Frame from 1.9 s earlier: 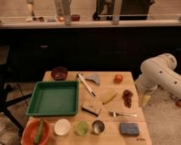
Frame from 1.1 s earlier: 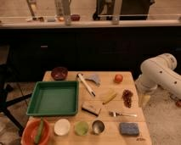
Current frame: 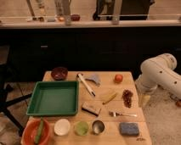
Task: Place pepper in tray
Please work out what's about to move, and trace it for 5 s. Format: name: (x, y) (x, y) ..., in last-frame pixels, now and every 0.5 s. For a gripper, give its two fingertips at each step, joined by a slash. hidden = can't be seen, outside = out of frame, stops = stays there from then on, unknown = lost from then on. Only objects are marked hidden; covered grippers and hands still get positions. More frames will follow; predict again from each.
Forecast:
robot's right gripper: (140, 106)/(135, 85) (140, 106)/(135, 85) (133, 109)/(123, 88) (123, 117)/(107, 97) (118, 128)/(100, 108) (118, 127)/(99, 107) (109, 129)/(89, 112) (88, 134)/(66, 120) (74, 140)/(49, 130) outside/(38, 137) outside/(38, 137)

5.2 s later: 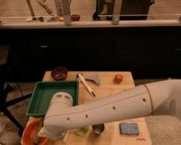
robot's right gripper: outside/(38, 137) outside/(26, 141) outside/(13, 143) outside/(15, 143) (42, 143)/(16, 143) (40, 143)/(13, 141) (34, 143)/(17, 142) (34, 142)/(18, 142) (36, 141)/(22, 141) (40, 141)/(26, 140) (42, 142)/(25, 141)

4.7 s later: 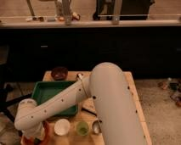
green pepper: (39, 132) (38, 132) (38, 132) (37, 132) (37, 132) (36, 131) (34, 131) (28, 126) hidden (29, 99) (30, 99)
robot's right gripper: (43, 141)/(24, 140) (40, 142)/(28, 142) (35, 142)/(33, 142) (34, 142)/(33, 142) (33, 141)/(32, 141) (33, 141)/(31, 141) (31, 141)/(29, 141) (25, 136)/(24, 136) (21, 125)/(19, 125) (25, 110)/(23, 110) (29, 106)/(27, 106)

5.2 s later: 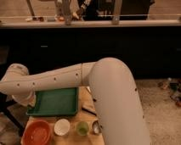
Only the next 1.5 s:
green pepper: (31, 99) (32, 96) (37, 91) (43, 92)
robot's right gripper: (29, 106)/(27, 106) (29, 106)/(27, 106) (35, 97)/(33, 97) (42, 98)/(41, 97)

